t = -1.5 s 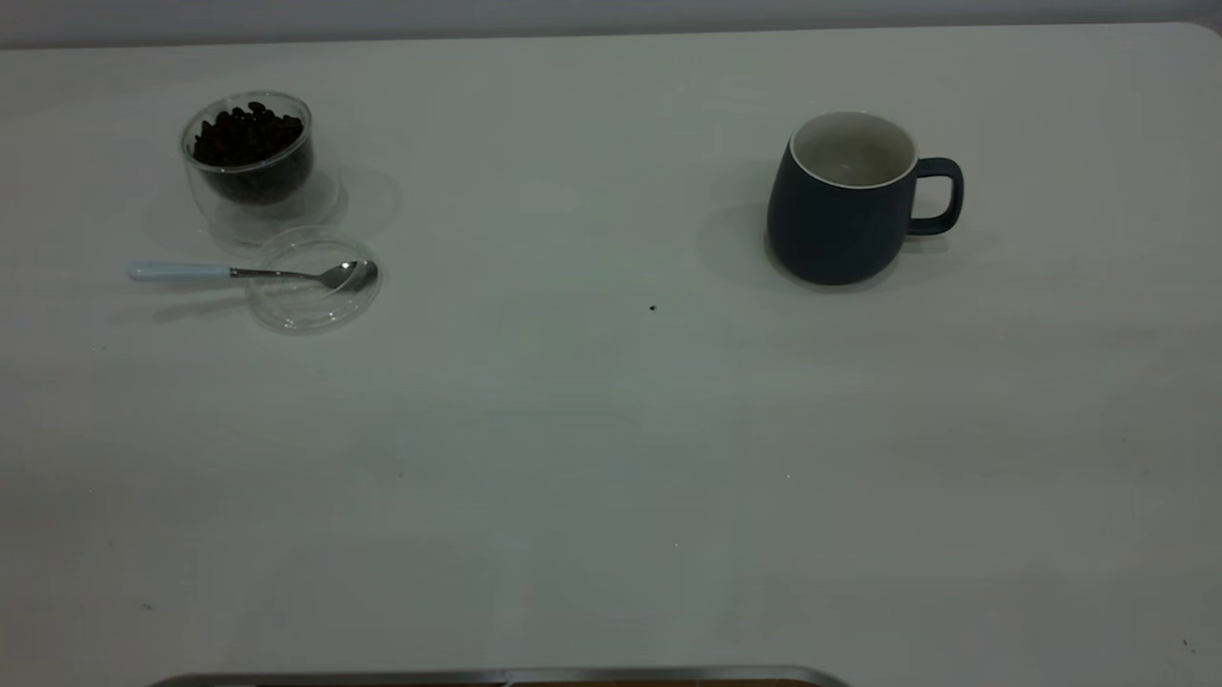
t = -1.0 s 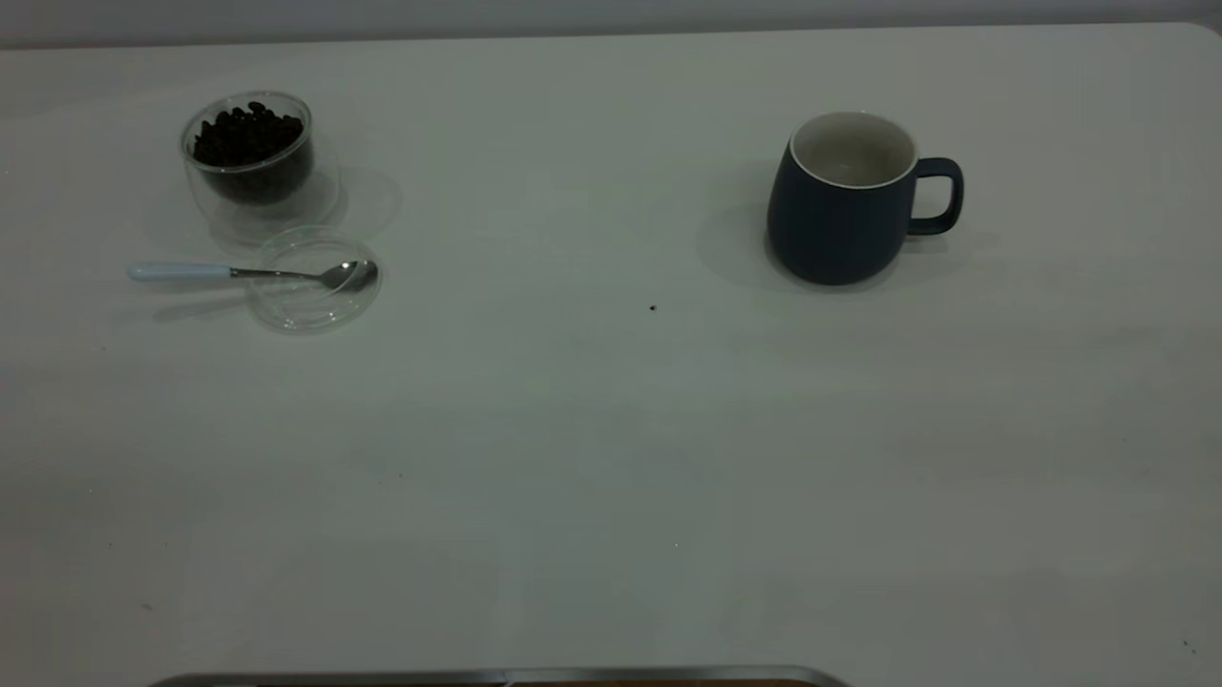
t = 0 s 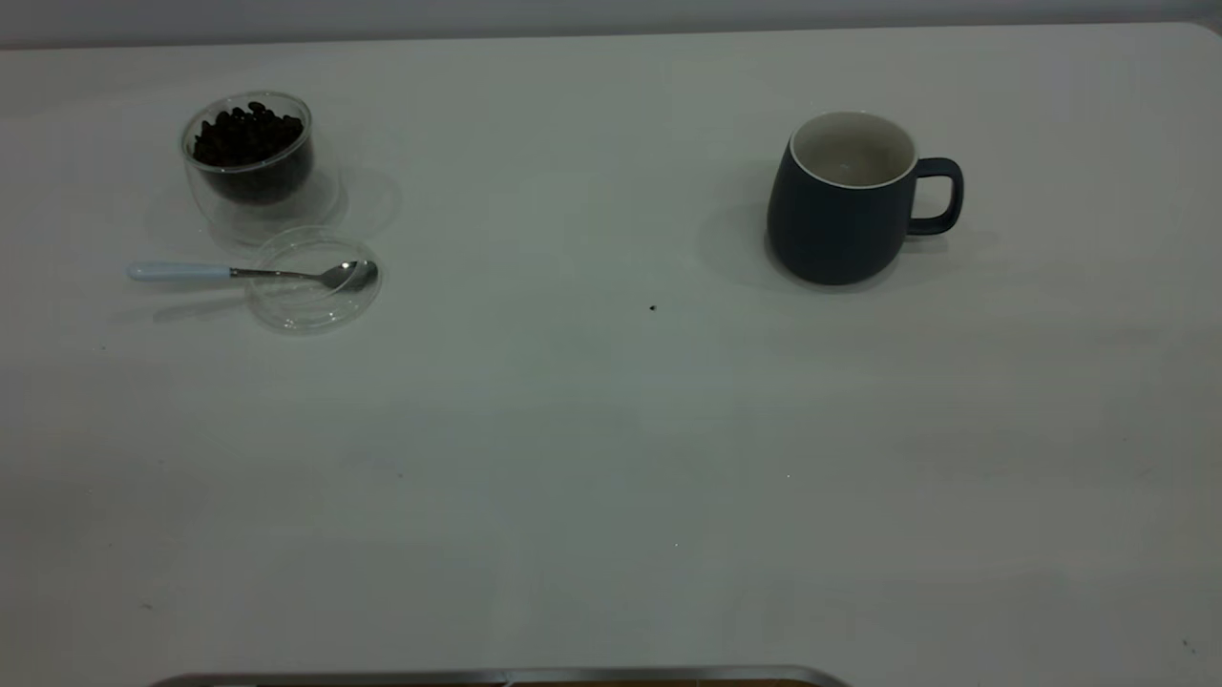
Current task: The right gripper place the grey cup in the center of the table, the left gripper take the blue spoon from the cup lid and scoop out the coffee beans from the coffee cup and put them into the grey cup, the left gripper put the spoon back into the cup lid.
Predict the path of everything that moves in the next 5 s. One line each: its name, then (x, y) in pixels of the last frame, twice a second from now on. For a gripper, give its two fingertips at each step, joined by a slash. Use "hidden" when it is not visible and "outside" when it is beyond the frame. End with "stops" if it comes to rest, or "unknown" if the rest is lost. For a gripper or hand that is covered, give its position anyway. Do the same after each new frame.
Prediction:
dark grey mug: (853, 198) (853, 198) (853, 198) (853, 198) (853, 198) (839, 198) (801, 198) (647, 212) (600, 207) stops
robot's right gripper: outside outside outside (1080, 33)/outside (1007, 188)/(1022, 132) (962, 193)/(971, 141) (865, 223)/(870, 172) (704, 235)/(711, 182) (653, 215)/(666, 163) (709, 77)/(732, 43) outside

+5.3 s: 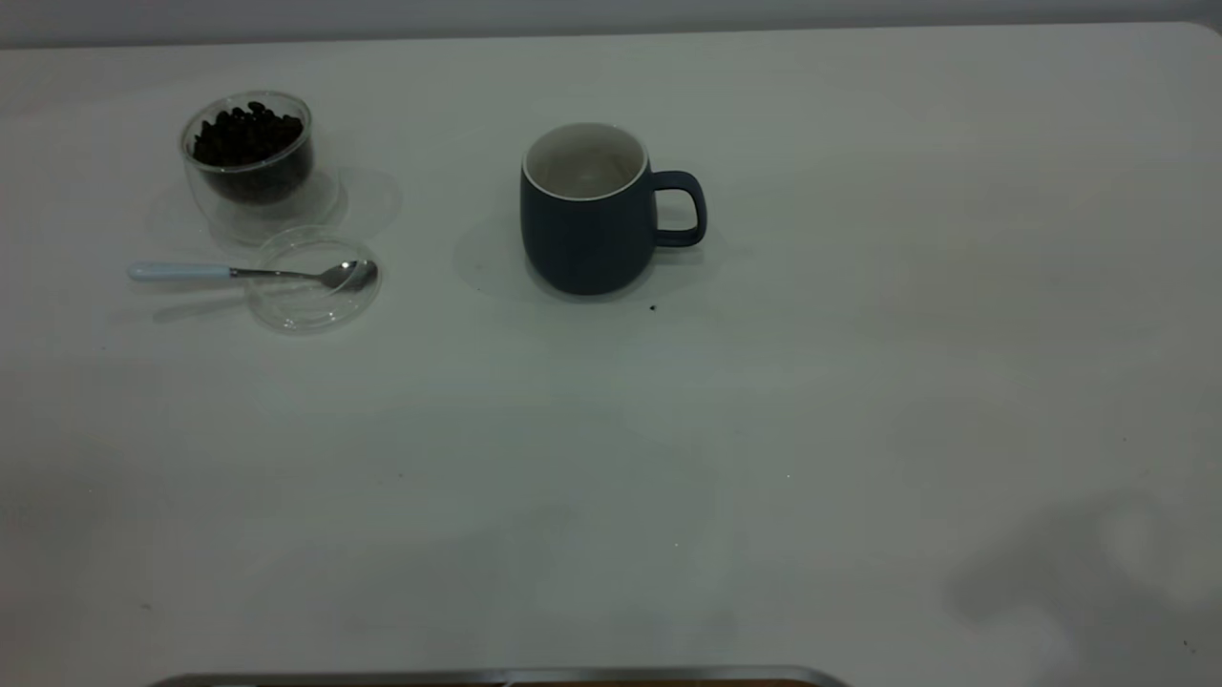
robot's left gripper: outside outside outside outside outside outside outside outside outside outside outside/(10, 256)

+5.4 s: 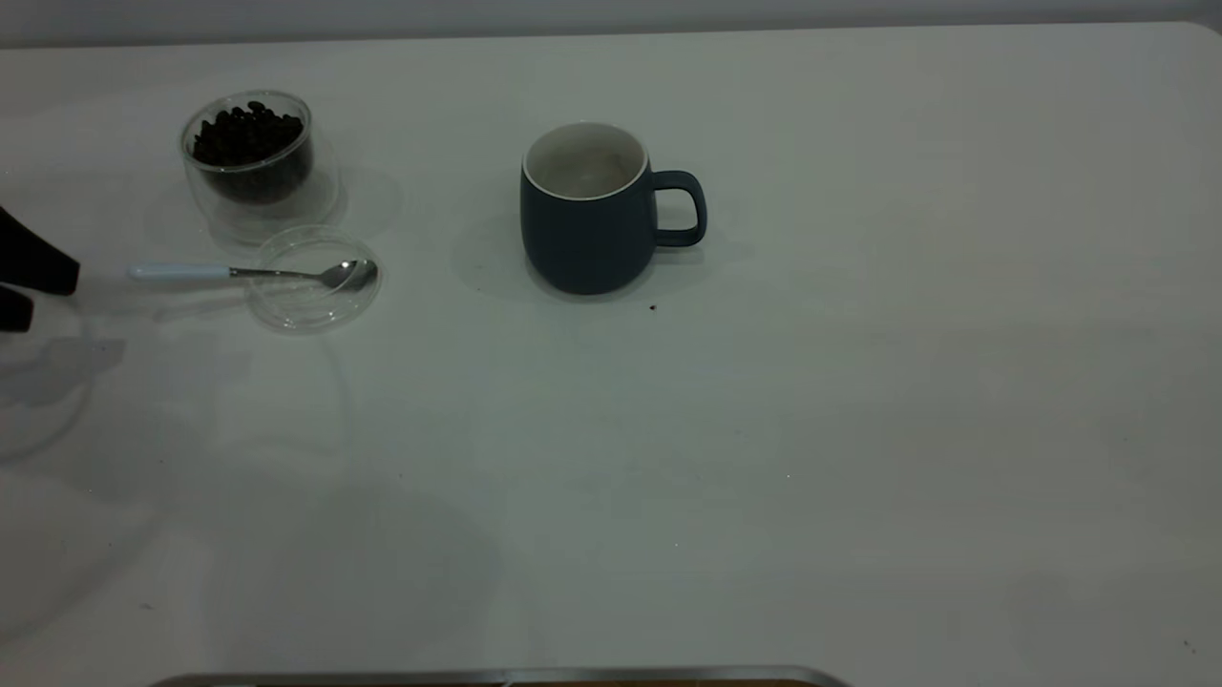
blue-handled spoon: (256, 275) (256, 275) (256, 275) (256, 275) (261, 268) (268, 258) (276, 248) (225, 190) (163, 124) (126, 85) (152, 118)
clear cup lid: (313, 279) (313, 279) (313, 279) (313, 279) (318, 276) (325, 272) (333, 268) stops
robot's left gripper: (29, 309)/(74, 271) (85, 275)/(124, 244) (118, 291)/(159, 262) (161, 299)/(199, 268) (183, 275)/(221, 246) (185, 273)/(219, 246) (213, 244)/(220, 237) (128, 211)/(132, 201) (34, 40)/(34, 27) (63, 111)/(65, 99) (103, 145)/(106, 133)

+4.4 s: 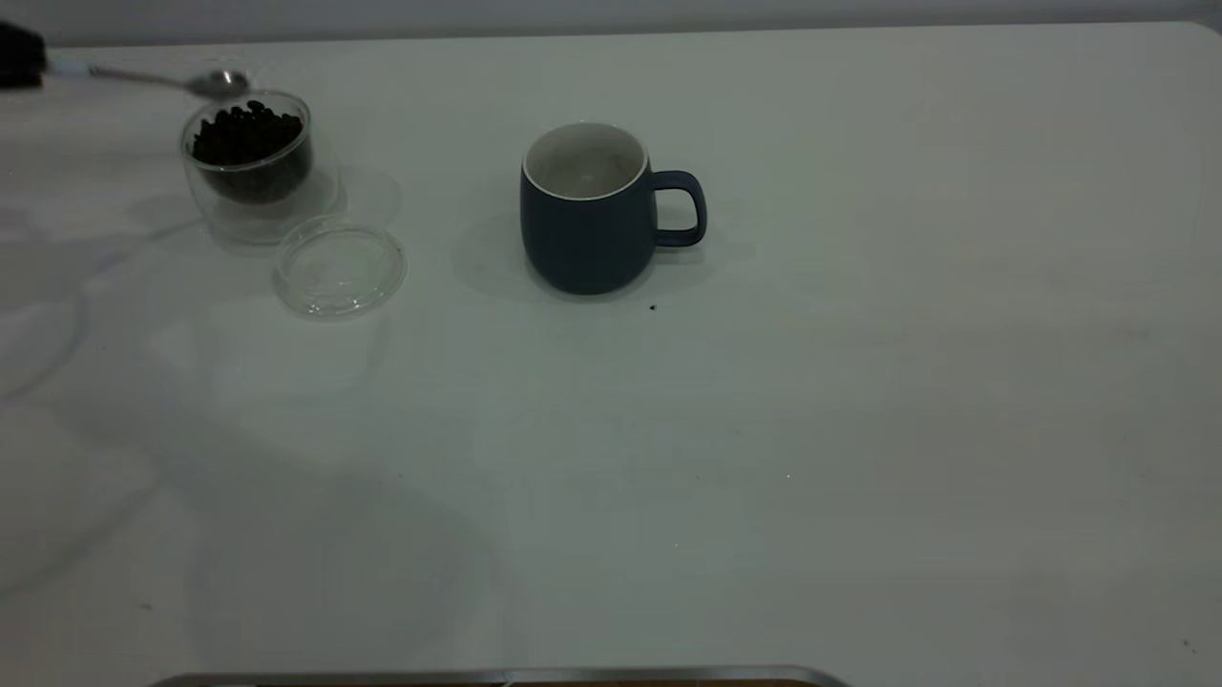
blue-handled spoon: (118, 76) (145, 109) (171, 141) (170, 140) (161, 129) (196, 122) (273, 118) (350, 115) (423, 110) (450, 106) (459, 93)
robot's left gripper: (42, 70)/(45, 58) (90, 145)/(92, 132) (126, 148)/(129, 136) (103, 142)/(105, 129) (85, 127)/(84, 114) (84, 127)/(83, 113) (119, 126)/(119, 112) (282, 112)/(283, 98) (361, 105)/(362, 92) (400, 109)/(401, 98) (398, 85)/(401, 78)

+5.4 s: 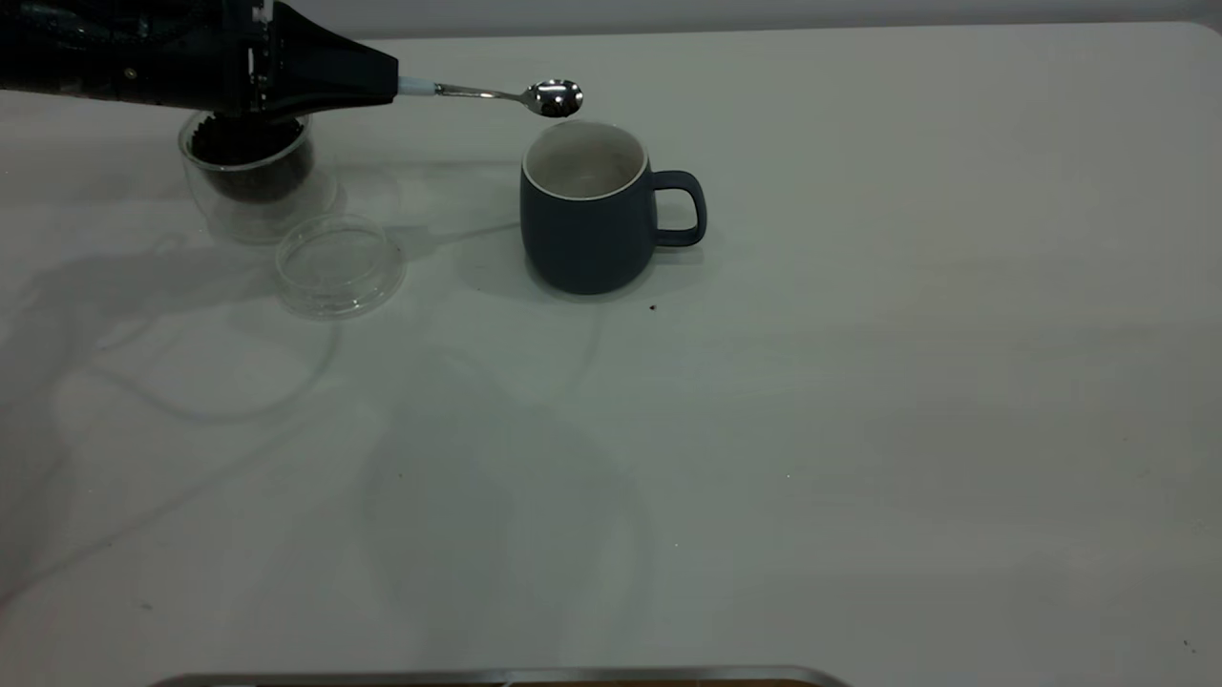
blue-handled spoon: (460, 92) (462, 104) (369, 133) (276, 162) (183, 191) (209, 239) (240, 246) (270, 253) (281, 256) stops
robot's left gripper: (398, 83)/(401, 78) (400, 96)/(401, 93) (394, 94)/(395, 90) (201, 100)/(202, 88) (102, 179)/(103, 168) (141, 235)/(142, 224) (207, 258)/(209, 247) (215, 252)/(218, 241) (212, 255)/(221, 222) (210, 244)/(220, 205) (153, 244)/(165, 198)

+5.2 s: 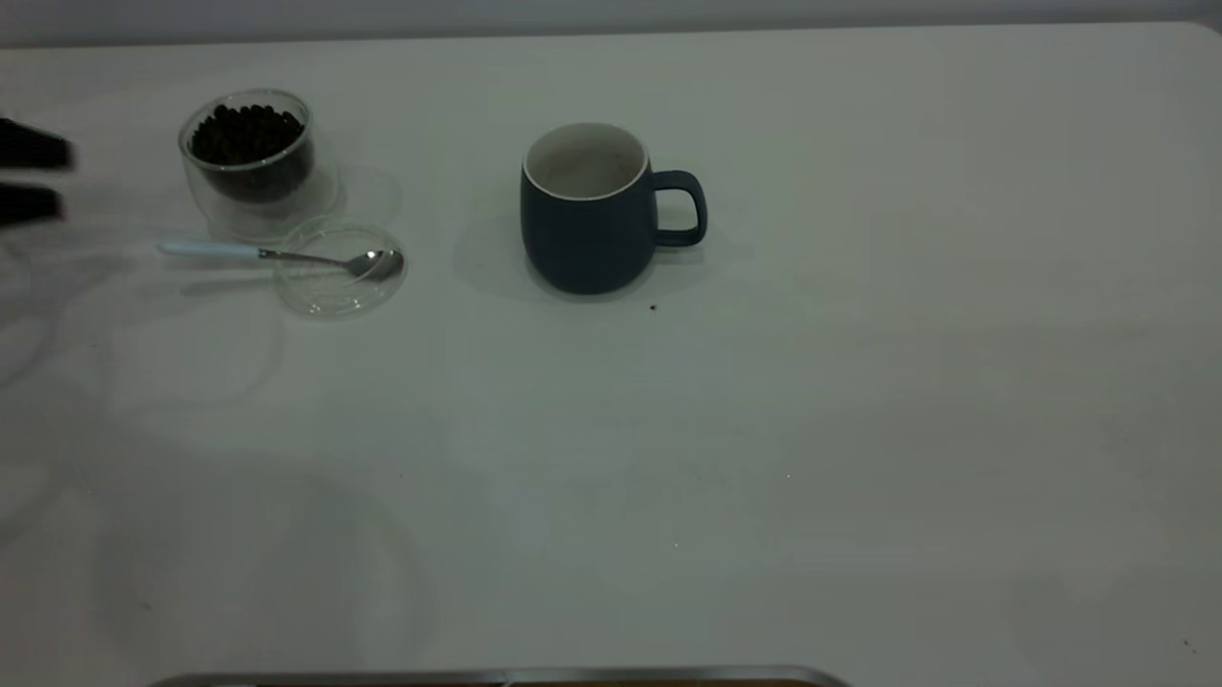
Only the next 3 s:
robot's left gripper: (52, 194)/(61, 142) outside outside outside outside outside outside

